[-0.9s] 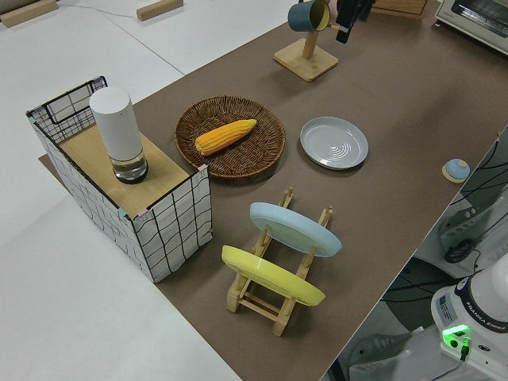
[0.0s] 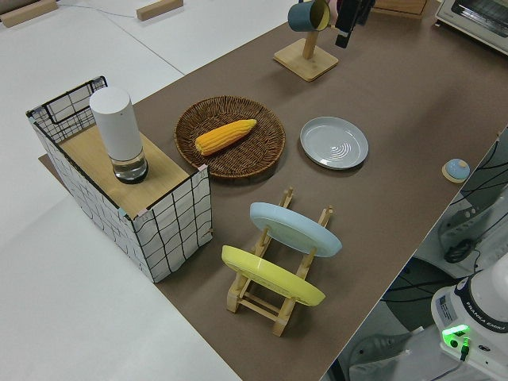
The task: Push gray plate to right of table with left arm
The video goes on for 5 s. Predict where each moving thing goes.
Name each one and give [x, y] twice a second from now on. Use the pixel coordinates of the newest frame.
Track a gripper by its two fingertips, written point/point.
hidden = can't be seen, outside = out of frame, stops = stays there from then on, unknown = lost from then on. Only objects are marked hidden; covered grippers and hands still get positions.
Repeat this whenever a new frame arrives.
gray plate: [334, 143] [334, 143] [334, 143] [334, 143] [334, 143] [334, 143] [335, 142] [338, 141] [353, 133] [369, 125] [386, 116]
black robot gripper: [341, 46]/[360, 25] [329, 72]/[348, 50] [320, 104]/[338, 82] [315, 139]/[330, 118] [313, 154]/[327, 135] [315, 164]/[328, 147] [320, 167]/[329, 155] [326, 164]/[328, 160] [342, 155]/[344, 150] [358, 145]/[361, 140] [376, 134]/[379, 129]

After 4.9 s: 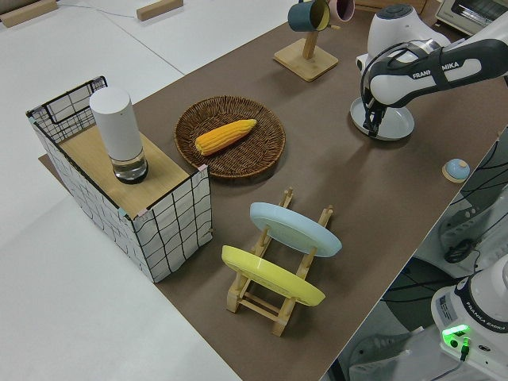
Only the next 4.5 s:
gray plate: [383, 118] [406, 100] [415, 94] [424, 88] stops
black robot gripper: [372, 137]/[375, 132] [402, 116]/[405, 112] [413, 111]/[417, 107] [423, 106]/[427, 102] [423, 107]/[433, 97] [410, 102]/[424, 87] [389, 90]/[406, 73] [368, 78]/[389, 59] [363, 66]/[384, 44] [365, 53]/[387, 30]

